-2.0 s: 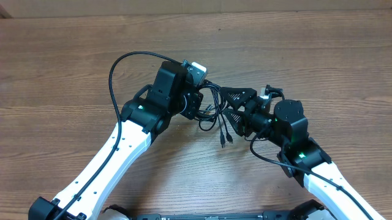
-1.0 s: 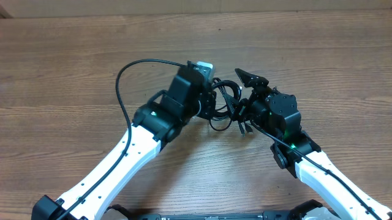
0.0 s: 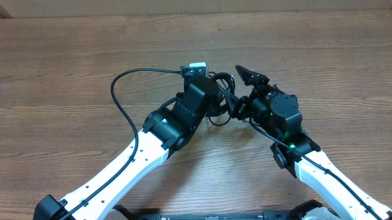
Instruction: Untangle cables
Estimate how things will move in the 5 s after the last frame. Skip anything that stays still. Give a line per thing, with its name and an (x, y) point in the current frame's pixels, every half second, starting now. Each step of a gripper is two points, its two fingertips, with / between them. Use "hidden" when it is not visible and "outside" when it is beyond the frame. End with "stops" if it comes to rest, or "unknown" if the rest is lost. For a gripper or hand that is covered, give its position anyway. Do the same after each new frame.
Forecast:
tangled black cables: (224, 97) (228, 98) (234, 102) (240, 102) (246, 101) (248, 99) (250, 96) (250, 95) (247, 94) (242, 100) (239, 102)
robot's left gripper: (209, 90)/(209, 90) (213, 93)/(213, 93) (220, 99)/(220, 99) (232, 104)/(232, 104) (192, 81)/(210, 83) (209, 95)/(220, 99) (227, 97)/(237, 97) (237, 101)/(242, 102) (215, 92)/(215, 92) (176, 72)/(176, 72) (217, 92)/(227, 97)
robot's right gripper: (236, 70)/(226, 91) (242, 66)/(231, 87) (246, 65)/(234, 86) (241, 79)/(238, 84) (244, 79)/(244, 79) (240, 76)/(240, 76) (240, 77)/(240, 78) (239, 77)/(240, 78) (238, 79)/(238, 80) (238, 96)/(238, 96) (237, 94)/(237, 94)

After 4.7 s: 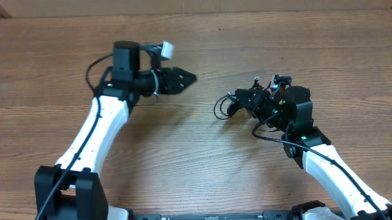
tangled black cables: (240, 102) (239, 102) (238, 101) (237, 100) (236, 98) (235, 95) (232, 98) (229, 99) (227, 94) (221, 90) (219, 93)
robot's left gripper: (189, 79)/(197, 79) (221, 96)/(233, 101) (215, 96)/(228, 100) (219, 99)/(223, 101) (212, 88)/(212, 88) (206, 69)/(206, 69) (194, 66)/(194, 66) (182, 89)/(182, 89) (184, 85)/(207, 73) (183, 75)/(201, 77) (190, 71)/(205, 82)
robot's right gripper: (238, 93)/(238, 93) (236, 94)/(236, 94) (232, 91)/(232, 91) (229, 91)/(229, 91) (239, 99)/(239, 99) (243, 111)/(243, 111) (242, 118)/(242, 118) (241, 100)/(241, 101) (238, 79)/(238, 79) (228, 78)/(228, 78) (226, 83)/(226, 82)

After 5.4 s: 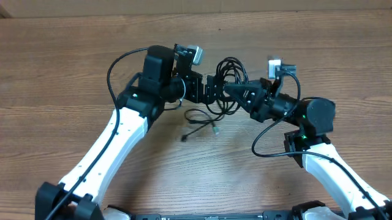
tangled black cables: (222, 95) (221, 94) (224, 90) (230, 87) (231, 88) (229, 89) (232, 92) (233, 94) (229, 92) (220, 84) (199, 87)
robot's left gripper: (201, 77)/(224, 84) (188, 82)/(214, 78) (161, 80)/(180, 66) (181, 79)/(202, 75) (195, 82)/(216, 75) (200, 77)/(223, 75) (218, 72)/(224, 74) (213, 75)/(227, 82) (221, 82)/(230, 90) (229, 73)/(229, 74) (181, 69)/(181, 69)
robot's right gripper: (227, 85)/(227, 85) (231, 78)/(231, 78) (240, 70)/(240, 70) (242, 69)/(242, 69) (243, 69)/(243, 69) (241, 68)/(241, 69) (238, 74)/(238, 74) (238, 73)/(238, 73) (238, 73)/(238, 73) (236, 76)/(236, 77) (234, 84)/(242, 86)

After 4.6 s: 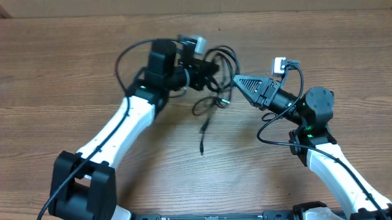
tangled black cables: (218, 82) (194, 88) (191, 92) (195, 92) (194, 94) (191, 97) (188, 100) (192, 104) (196, 107) (195, 113) (196, 115)
robot's left gripper: (219, 68)/(220, 68) (179, 72)/(179, 72) (184, 77)/(184, 77) (189, 77)/(189, 77) (182, 82)/(182, 82) (183, 94)/(183, 94) (182, 93)/(182, 93) (176, 97)/(176, 97) (184, 101)/(184, 100) (160, 96)/(166, 90) (167, 102)/(173, 96)
robot's right gripper: (235, 78)/(235, 79) (231, 86)/(241, 85) (204, 99)/(221, 89) (207, 96)/(213, 93) (221, 85)/(221, 85) (234, 71)/(234, 71) (211, 94)/(237, 84) (206, 93)/(220, 98) (204, 94)/(205, 95) (203, 99)/(203, 100) (204, 98)/(204, 98)

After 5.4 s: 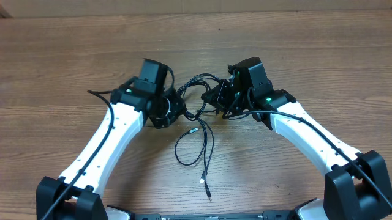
tangled black cables: (197, 114) (198, 114) (197, 114) (198, 114) (200, 119) (197, 117) (190, 112) (190, 107) (195, 101) (199, 96) (206, 111)
robot's left gripper: (179, 115)/(186, 109) (182, 116)/(185, 112) (185, 109)/(185, 109) (186, 95)/(186, 95) (187, 113)/(198, 101) (186, 113)/(195, 105) (188, 106)/(189, 106) (167, 84)/(167, 84) (172, 84)/(172, 84) (188, 76)/(189, 76) (181, 86)/(195, 75)
robot's right gripper: (204, 98)/(204, 98) (204, 98)/(204, 98) (205, 102)/(205, 102) (217, 108)/(218, 108) (217, 108)/(218, 108) (217, 109)/(218, 109) (217, 110)/(219, 111) (202, 117)/(209, 118) (199, 97)/(208, 105) (204, 97)/(206, 100) (207, 97)/(207, 97)

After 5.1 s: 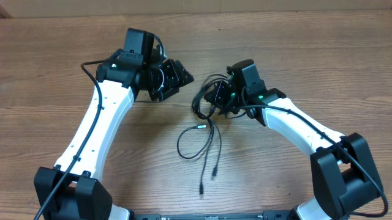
tangled black cables: (207, 115) (208, 115) (208, 115) (207, 114) (205, 106) (199, 95) (197, 96) (199, 103) stops
robot's left gripper: (180, 89)/(192, 79) (179, 116)/(188, 105) (196, 118)/(200, 111) (205, 110)/(205, 110) (189, 86)/(189, 86) (207, 44)/(207, 44) (186, 22)/(186, 22) (167, 62)/(167, 50) (189, 101)/(199, 95) (187, 98)/(195, 95) (192, 101)/(196, 100)
robot's right gripper: (207, 97)/(207, 97) (206, 96)/(206, 96) (206, 96)/(206, 96) (207, 96)/(207, 96) (224, 118)/(224, 118) (208, 116)/(208, 116) (217, 115)/(217, 115) (222, 115)/(222, 115) stops

